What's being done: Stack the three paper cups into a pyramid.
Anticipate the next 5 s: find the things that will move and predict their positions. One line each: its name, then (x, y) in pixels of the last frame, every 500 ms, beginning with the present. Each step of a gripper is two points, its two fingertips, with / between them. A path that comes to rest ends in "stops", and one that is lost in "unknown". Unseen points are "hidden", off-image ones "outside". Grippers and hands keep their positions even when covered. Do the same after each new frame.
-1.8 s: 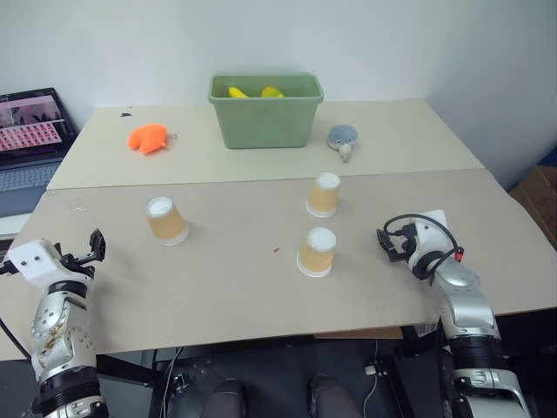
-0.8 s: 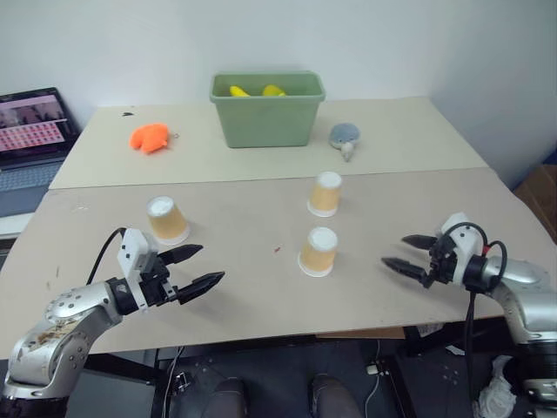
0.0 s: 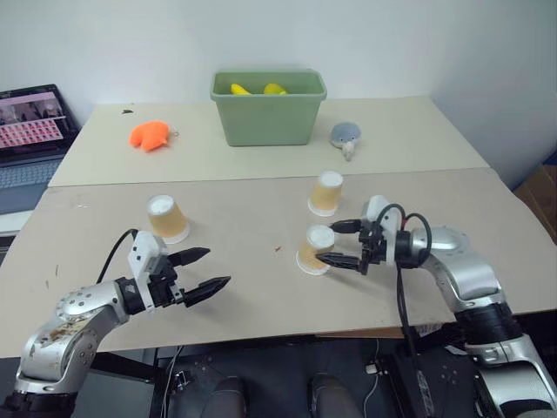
tan paper cup: (315, 250) (315, 250) (264, 243) (233, 238) stops
right gripper: (315, 255)/(328, 227) (308, 253)/(322, 225) (256, 247)/(268, 219) (230, 239)/(241, 212) (263, 225)/(280, 200) (295, 210)/(319, 188) (306, 193)/(332, 178) (309, 181)/(336, 170) (308, 188)/(334, 175) (304, 185)/(330, 173) (300, 176)/(327, 166)

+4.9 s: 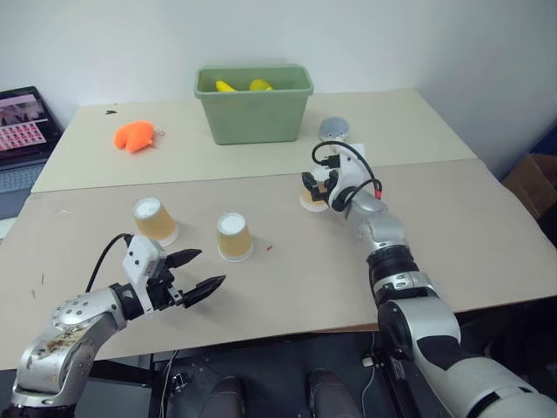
tan paper cup: (236, 237) (236, 237) (236, 237) (234, 236) (230, 234) (227, 234) (225, 234) (229, 233) stops
tan paper cup: (317, 190) (308, 201) (299, 212) (288, 228) (273, 235) (266, 235) (262, 236) (265, 235) stops
tan paper cup: (158, 222) (158, 222) (158, 222) (158, 222) (158, 222) (158, 222) (158, 222) (163, 220) (165, 219) (168, 218) (172, 217)
left gripper: (203, 251)/(226, 276) (201, 251)/(225, 276) (200, 251)/(224, 276) (199, 251)/(224, 276) (199, 252)/(224, 277) (199, 253)/(224, 277) (197, 254)/(224, 278) (149, 257)/(187, 265) (126, 227)/(165, 232) (142, 208)/(179, 217) (156, 198)/(189, 208)
right gripper: (302, 172)/(329, 164) (293, 188)/(318, 175) (285, 204)/(307, 186) (273, 224)/(293, 202) (257, 234)/(273, 209) (251, 232)/(266, 206) (251, 224)/(266, 196) (270, 234)/(282, 201) (291, 258)/(299, 223) (294, 260)/(303, 224) (295, 258)/(305, 223)

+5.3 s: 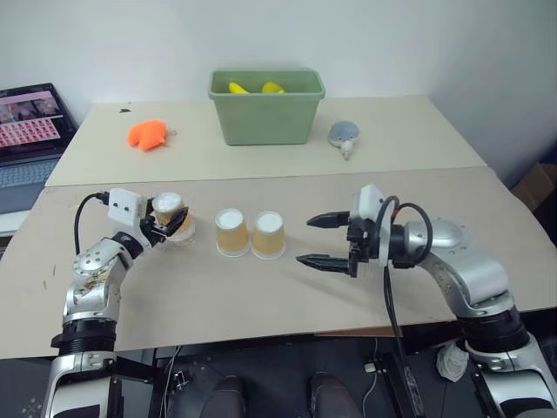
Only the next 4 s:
tan paper cup: (173, 217) (181, 195) (211, 166) (241, 175) (247, 193) (243, 197) stops
left gripper: (158, 198)/(188, 206) (164, 176)/(191, 182) (202, 139)/(221, 157) (237, 145)/(250, 169) (243, 162)/(257, 188) (235, 152)/(249, 177) (221, 116)/(233, 137) (207, 80)/(218, 98) (77, 195)/(112, 185)
right gripper: (296, 258)/(306, 223) (294, 259)/(305, 226) (289, 247)/(306, 220) (292, 244)/(312, 218) (300, 245)/(320, 220) (300, 246)/(320, 221) (299, 248)/(318, 222) (298, 249)/(317, 224) (336, 206)/(361, 193)

